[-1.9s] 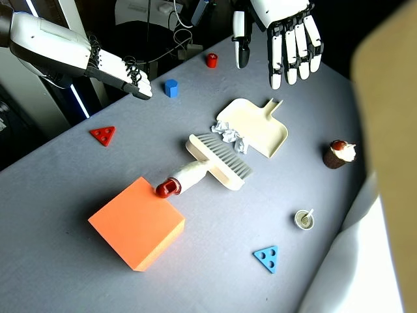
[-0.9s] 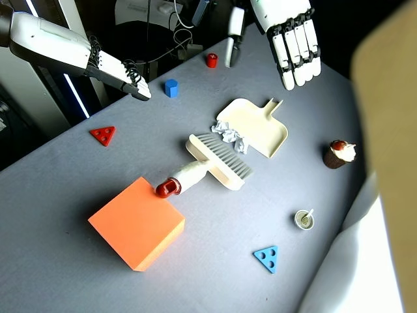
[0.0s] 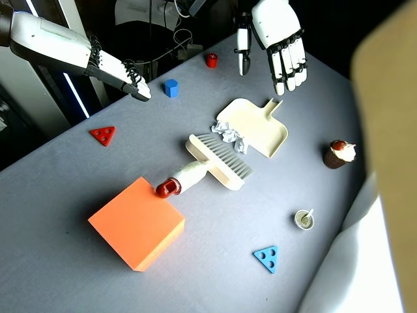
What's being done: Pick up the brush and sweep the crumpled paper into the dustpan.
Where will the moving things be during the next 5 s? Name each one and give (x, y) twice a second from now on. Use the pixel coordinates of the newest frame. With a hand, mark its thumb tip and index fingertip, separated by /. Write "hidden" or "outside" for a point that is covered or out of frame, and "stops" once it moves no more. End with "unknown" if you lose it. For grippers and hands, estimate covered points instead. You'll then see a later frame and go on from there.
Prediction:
cream dustpan: (254, 127) (254, 127) (254, 127) (254, 127) (254, 127) (254, 127) (253, 127) (246, 121) (244, 121) (246, 124) (248, 127)
left robot hand: (69, 85)/(148, 99) (69, 85)/(147, 100) (69, 85)/(147, 100) (69, 85)/(148, 100) (69, 85)/(148, 100) (69, 85)/(148, 99) (69, 85)/(148, 98) (70, 85)/(147, 100) (85, 88)/(155, 106) (111, 101)/(171, 118) (137, 118)/(188, 133)
right robot hand: (243, 75)/(280, 95) (248, 83)/(280, 102) (246, 89)/(277, 107) (249, 95)/(280, 113) (251, 100)/(281, 117) (250, 101)/(278, 118) (250, 102)/(276, 119) (253, 101)/(269, 112) (256, 101)/(267, 111) (259, 104)/(269, 113) (261, 106)/(272, 116)

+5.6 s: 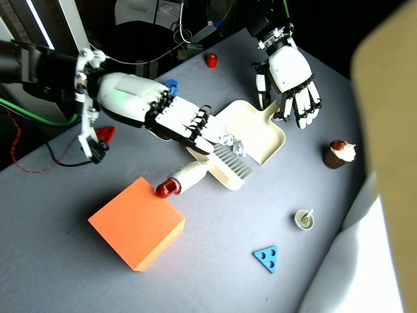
cream brush with red-tipped handle: (208, 164) (208, 164) (208, 164) (208, 164) (195, 161) (182, 156) (192, 147) (201, 138) (211, 130) (222, 122) (226, 119)
left robot hand: (168, 140)/(209, 152) (175, 156)/(218, 172) (182, 172)/(226, 193) (184, 177)/(229, 200) (167, 194)/(163, 194) (165, 190)/(158, 185) (180, 179)/(180, 169) (196, 167)/(201, 154) (213, 158)/(223, 140) (231, 149)/(239, 132) (237, 147)/(243, 133)

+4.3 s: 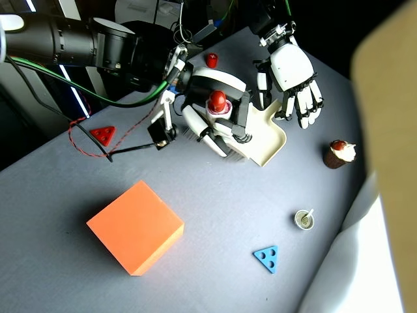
cream brush with red-tipped handle: (218, 127) (227, 114) (223, 125) (227, 126) (231, 126) (229, 122) (223, 114) (220, 111) (220, 116) (220, 120) (227, 117)
left robot hand: (225, 155)/(235, 136) (240, 141)/(246, 126) (234, 157)/(238, 143) (237, 156)/(242, 142) (240, 154)/(245, 142) (240, 149)/(243, 137) (238, 143)/(237, 128) (236, 140)/(234, 124) (232, 144)/(235, 126) (229, 147)/(236, 128) (237, 143)/(243, 128)

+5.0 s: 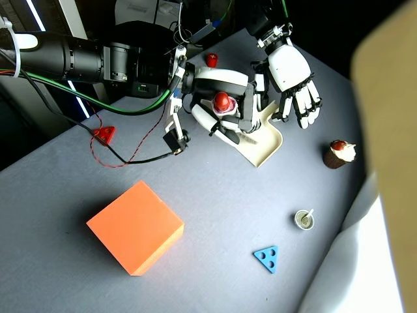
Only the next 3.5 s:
cream brush with red-tipped handle: (227, 117) (228, 114) (216, 117) (205, 119) (193, 121) (181, 119) (164, 139) (144, 174)
left robot hand: (237, 143)/(243, 128) (240, 139)/(244, 127) (226, 144)/(227, 130) (212, 149)/(210, 132) (197, 155)/(193, 134) (185, 151)/(180, 128) (161, 148)/(178, 132) (129, 145)/(184, 142)
right robot hand: (261, 110)/(272, 119) (263, 110)/(274, 118) (263, 109)/(274, 118) (263, 109)/(275, 117) (264, 108)/(276, 117) (258, 108)/(284, 126) (256, 104)/(289, 126) (257, 97)/(292, 120)

